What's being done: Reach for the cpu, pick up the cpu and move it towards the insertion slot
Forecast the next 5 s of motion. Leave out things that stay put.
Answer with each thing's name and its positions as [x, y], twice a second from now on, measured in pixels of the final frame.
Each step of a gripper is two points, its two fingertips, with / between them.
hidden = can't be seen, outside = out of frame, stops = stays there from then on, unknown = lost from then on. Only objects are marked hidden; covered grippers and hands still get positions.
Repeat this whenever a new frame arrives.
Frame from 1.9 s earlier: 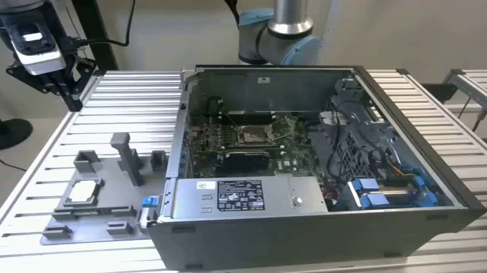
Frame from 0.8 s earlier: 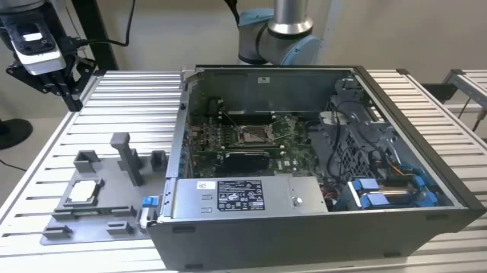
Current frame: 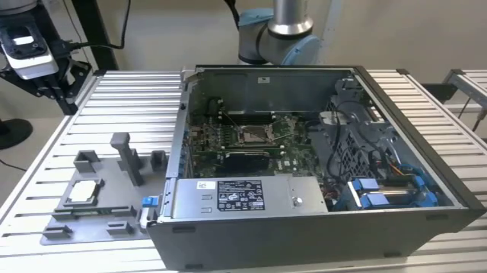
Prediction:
gripper: [78, 110]/[78, 110] [72, 116]/[72, 116] [66, 121]/[66, 121] [63, 124]/[63, 124] [61, 125]/[61, 125] [61, 125]/[61, 125] [84, 118]/[30, 120] stops

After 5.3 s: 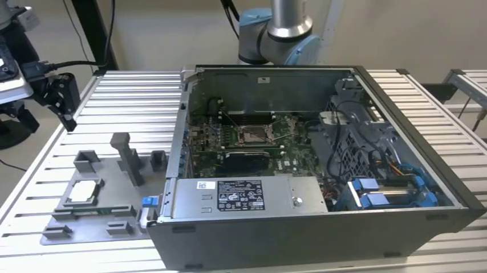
gripper: [83, 122]/[29, 124] [84, 125]/[31, 127] [86, 128]/[33, 130] [87, 129]/[35, 132] [87, 129]/[35, 132] [87, 130]/[35, 132] [88, 131]/[36, 134] [89, 133]/[38, 136] [90, 135]/[39, 138] [91, 137]/[40, 139] [92, 138]/[42, 141]

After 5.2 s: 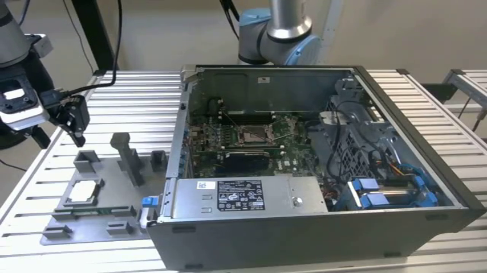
gripper: [92, 139]/[42, 141] [92, 139]/[42, 141] [92, 139]/[42, 142] [93, 140]/[43, 143] [93, 141]/[44, 144] [94, 144]/[45, 146] [94, 146]/[45, 149] [95, 149]/[46, 152] [95, 152]/[47, 154] stops

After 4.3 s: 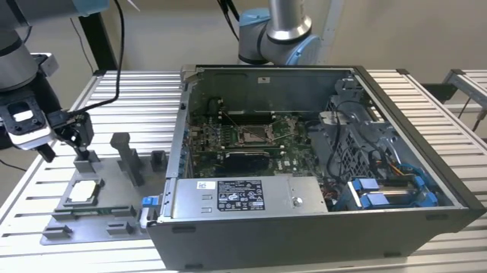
gripper: [96, 152]/[47, 155] [97, 154]/[48, 157] [97, 155]/[49, 158] [98, 157]/[50, 160] [98, 158]/[50, 160] [98, 158]/[50, 160] [98, 159]/[51, 162] [100, 161]/[53, 164] [101, 164]/[54, 167] [102, 168]/[56, 170] [103, 172]/[57, 174]

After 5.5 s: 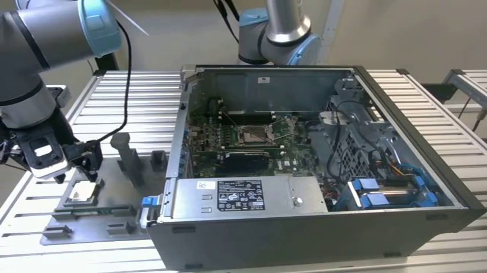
gripper: [104, 175]/[58, 178] [105, 178]/[60, 181] [106, 181]/[62, 184] [107, 183]/[62, 185] [107, 184]/[63, 186] [108, 185]/[63, 187] [108, 186]/[64, 188] [108, 186]/[64, 188] [108, 186]/[64, 189] [108, 186]/[64, 189] [103, 187]/[70, 189]

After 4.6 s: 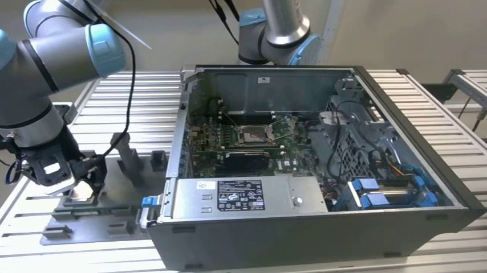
silver square CPU: [82, 190] [82, 190] [82, 190] [81, 189] [79, 186] [77, 184] [74, 180] [71, 177] [68, 172] [65, 168] [62, 164]
gripper: [108, 186]/[64, 189] [89, 191]/[89, 191] [89, 191]/[89, 191] [89, 191]/[89, 191] [87, 188]/[87, 188] [84, 185]/[84, 185] [82, 182]/[82, 182] [80, 179]/[80, 179] [78, 175]/[78, 175] [74, 170]/[74, 170] [71, 165]/[71, 165]

